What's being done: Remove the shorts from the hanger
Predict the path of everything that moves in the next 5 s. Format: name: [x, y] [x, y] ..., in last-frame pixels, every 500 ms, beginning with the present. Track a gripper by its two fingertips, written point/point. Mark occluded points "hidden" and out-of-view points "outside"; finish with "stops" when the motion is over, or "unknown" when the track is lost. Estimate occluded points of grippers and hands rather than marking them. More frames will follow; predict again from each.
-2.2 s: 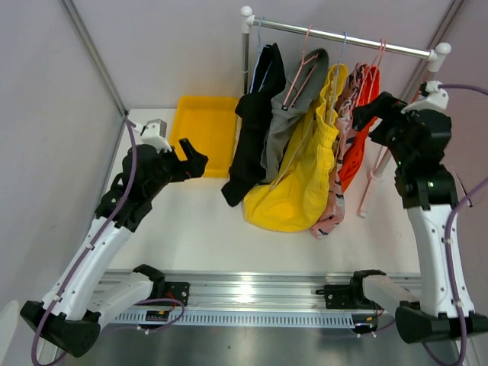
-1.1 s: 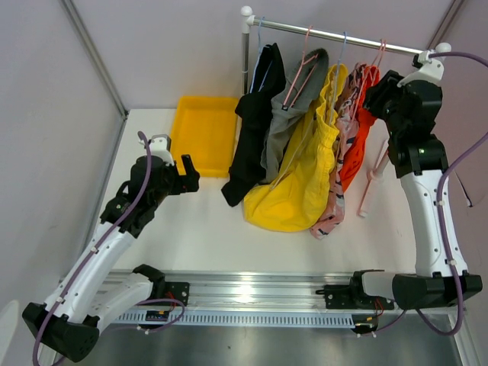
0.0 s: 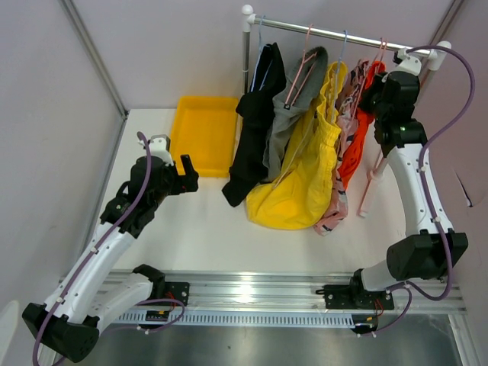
orange shorts: [360, 125] [365, 119] [374, 134] [373, 155] [371, 175] [371, 178] [367, 199] [353, 222] [343, 225] [295, 231] [215, 202]
pink wire hanger: [375, 86] [382, 76] [398, 92] [399, 117] [397, 140] [397, 141] [393, 145] [393, 159] [396, 178] [390, 160] [384, 112]
robot's left gripper: [169, 176]/[197, 174] [176, 175]/[203, 176] [257, 179]/[274, 203] [327, 221]/[338, 254] [359, 212]/[372, 245] [372, 230]/[372, 231] [348, 293]/[348, 293] [333, 313]/[333, 314] [357, 210]/[358, 210] [307, 247]/[307, 248] [176, 117]/[177, 117]
robot's right gripper: [366, 93]/[366, 93] [373, 81]/[373, 81] [388, 89]/[388, 89] [387, 124]/[388, 124] [386, 133]/[386, 133] [384, 132]/[385, 132] [384, 133]/[384, 133] [389, 139]/[389, 139] [385, 175]/[386, 175] [379, 146]/[379, 147] [379, 98]/[380, 99]

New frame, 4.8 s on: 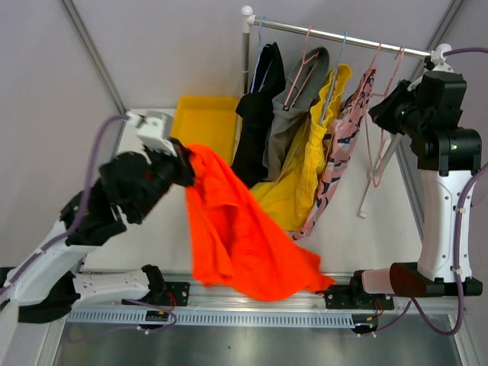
orange shorts: [239, 239] [159, 119] [206, 131] [207, 144] stops
pink patterned shorts: [339, 153] [342, 154] [342, 154] [342, 154] [342, 154] [342, 154] [342, 154] [342, 153] [343, 149] [342, 153] [341, 166]
pink wire hanger: [380, 118] [393, 99] [397, 103] [394, 104] [389, 109] [388, 110] [388, 111] [389, 111] [395, 109] stops
pink wire hanger: [358, 97] [363, 95] [363, 95] [363, 95] [363, 95] [363, 95] [363, 95] [363, 95] [363, 91] [366, 98] [368, 118]
robot's left gripper: [204, 151]/[205, 151] [173, 40]/[173, 40] [201, 77]/[204, 77] [186, 141]/[210, 135] [181, 138]/[208, 135] [178, 154]/[204, 152] [179, 160]/[205, 159] [179, 160]/[205, 158] [198, 161]/[221, 166] [270, 184]/[272, 214] [326, 211]/[337, 241]
robot's right gripper: [373, 111]/[373, 111] [386, 90]/[386, 90] [391, 95]/[392, 95] [389, 94]/[389, 95] [378, 99]/[403, 115] [385, 79]/[411, 96] [350, 82]/[371, 97] [354, 100]/[355, 101] [357, 84]/[357, 84] [354, 110]/[354, 110] [354, 123]/[354, 123]

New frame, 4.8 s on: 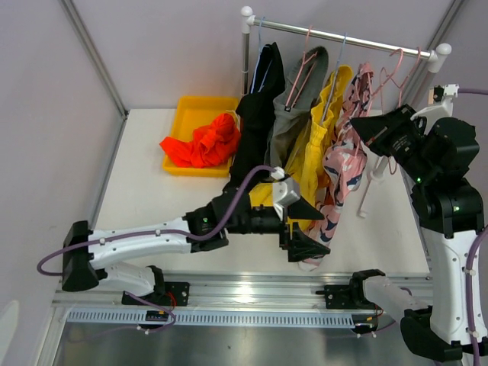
pink patterned shorts: [341, 164] [340, 169] [338, 171] [323, 183] [327, 189] [331, 197] [316, 219] [245, 228] [188, 148] [202, 125] [211, 139]
pink wire hanger: [396, 107] [396, 106] [396, 105] [395, 105] [396, 104] [396, 103] [396, 104] [396, 106] [398, 106] [388, 104] [380, 105]
pink wire hanger: [368, 116] [368, 121] [367, 122] [363, 122] [365, 147] [368, 167] [367, 150] [375, 119] [378, 99] [373, 93] [369, 96]
robot's left gripper: [323, 215]/[330, 247] [327, 192]/[345, 221] [342, 211]/[342, 211] [293, 256]/[293, 256] [322, 216]/[322, 216] [325, 190]/[325, 190] [289, 237]/[289, 237] [190, 152]/[190, 152] [177, 43]/[177, 43] [186, 39]/[188, 39] [194, 122]/[215, 121]
robot's right gripper: [354, 120]/[354, 120] [356, 126]/[356, 126] [355, 125]/[355, 125] [355, 116]/[355, 116] [364, 142]/[364, 142] [362, 170]/[362, 170] [364, 139]/[364, 139] [370, 120]/[370, 120] [371, 96]/[371, 96] [365, 93]/[365, 93] [364, 91]/[364, 91]

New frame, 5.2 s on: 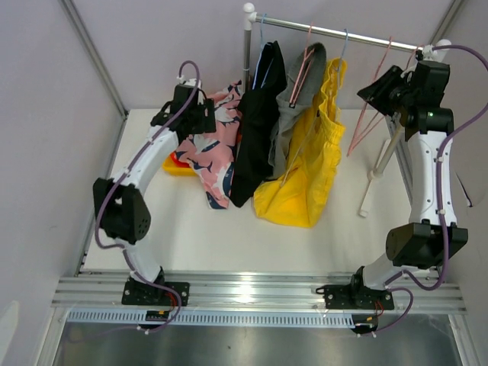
yellow shorts: [305, 159] [305, 159] [305, 159] [305, 159] [305, 158] [308, 156] [314, 149] [317, 155] [309, 177] [304, 193] [298, 208]
pink wire hanger: [379, 106] [386, 105] [385, 104] [396, 106] [415, 105] [394, 103] [395, 104] [393, 104] [393, 104] [401, 97] [393, 104]
blue wire hanger: [338, 84] [337, 85] [337, 85] [336, 85] [337, 85] [340, 84] [344, 83] [351, 94] [351, 108] [353, 150] [373, 137]
robot's left gripper: [190, 127]/[213, 126] [175, 129]/[200, 128] [180, 162]/[204, 162] [181, 163]/[205, 163] [183, 163]/[207, 163] [228, 157]/[250, 173] [304, 191]/[319, 218] [329, 189]/[335, 198] [318, 239]/[318, 240] [330, 207]/[330, 207] [297, 202]/[297, 202]
robot's right gripper: [361, 93]/[366, 98] [374, 103]/[399, 120] [334, 82]/[359, 93] [328, 89]/[339, 94] [329, 97]/[329, 97] [333, 94]/[333, 94] [333, 95]/[333, 95] [341, 104]/[341, 104] [346, 99]/[346, 99] [349, 144]/[349, 144] [373, 132]/[373, 132]

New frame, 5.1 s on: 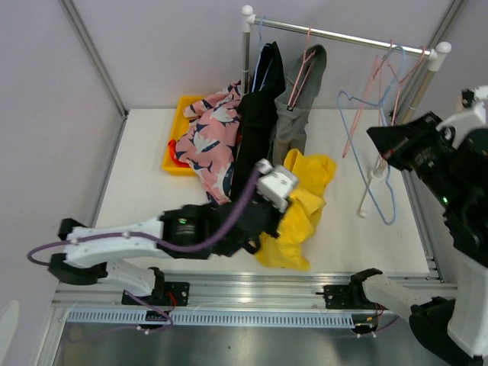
yellow shorts: [297, 210] [126, 151] [187, 139] [205, 151] stops
gray shorts: [294, 117] [294, 117] [294, 117] [294, 117] [294, 117] [294, 117] [294, 117] [294, 117] [294, 117] [294, 118] [297, 127]
pink wire hanger: [393, 104] [396, 105] [383, 104] [382, 104] [378, 102] [384, 104] [391, 105] [402, 103] [407, 103] stops
pink wire hanger: [367, 99] [371, 99] [368, 99] [370, 99] [365, 100] [371, 99] [375, 100] [386, 98] [382, 99] [379, 98] [384, 101]
blue wire hanger: [375, 136] [363, 103] [354, 108] [354, 101] [354, 88] [358, 100] [355, 88] [360, 96] [362, 94] [368, 96] [366, 98]
robot's left gripper: [289, 198]/[289, 198] [134, 13]/[134, 13] [199, 35]/[211, 35] [186, 83]/[214, 82] [180, 144]/[206, 145] [182, 150]/[208, 152] [184, 157]/[209, 159] [184, 158]/[209, 160] [185, 158]/[210, 161] [206, 163]/[228, 173] [263, 171]/[282, 191]
robot's right gripper: [370, 128]/[370, 128] [359, 98]/[359, 98] [350, 108]/[350, 108] [354, 93]/[354, 93] [351, 85]/[351, 85] [353, 98]/[376, 115] [338, 76]/[363, 89] [297, 82]/[315, 91] [291, 85]/[291, 86] [288, 84]/[288, 84] [295, 90]/[295, 90]

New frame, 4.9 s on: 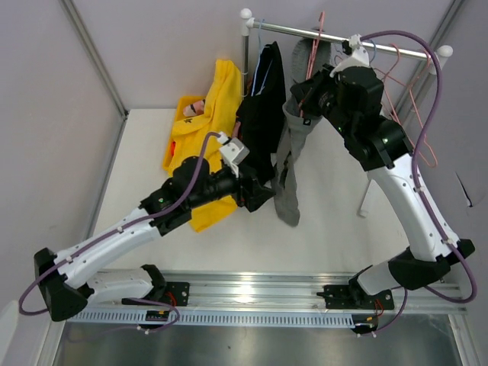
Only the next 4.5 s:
gray shorts: [298, 124] [294, 142] [304, 147] [302, 159] [290, 165] [288, 178] [262, 221] [222, 209] [198, 167] [182, 114]
pink wire hanger: [409, 103] [408, 104] [406, 103] [404, 99] [404, 94] [397, 93] [388, 101] [395, 101] [405, 103] [408, 105]
pink wire hanger: [384, 101] [383, 100] [380, 99] [371, 97] [368, 95] [372, 91] [364, 101] [367, 101] [370, 103] [375, 103]
blue wire hanger: [366, 98] [366, 98] [361, 98] [357, 96] [368, 87] [372, 83] [351, 101] [350, 98] [351, 99] [357, 100]
pink wire hanger: [311, 68] [303, 87] [307, 93] [307, 107] [327, 117] [355, 125] [353, 94] [338, 88] [337, 93] [339, 89]
robot's left gripper: [256, 171]/[275, 191] [291, 168]/[309, 190] [297, 174]/[298, 174] [289, 238]/[290, 239] [295, 203]/[295, 203] [287, 156]/[288, 156] [259, 202]/[259, 202] [204, 170]/[205, 171] [170, 107]/[171, 107] [128, 7]/[128, 7]
robot's right gripper: [294, 87]/[295, 87] [286, 106]/[286, 106] [294, 101]/[294, 101] [303, 105]/[303, 105] [316, 107]/[316, 107] [344, 125]/[344, 125] [346, 78]/[346, 78] [330, 70]/[330, 70] [324, 100]/[324, 100] [321, 126]/[343, 139]

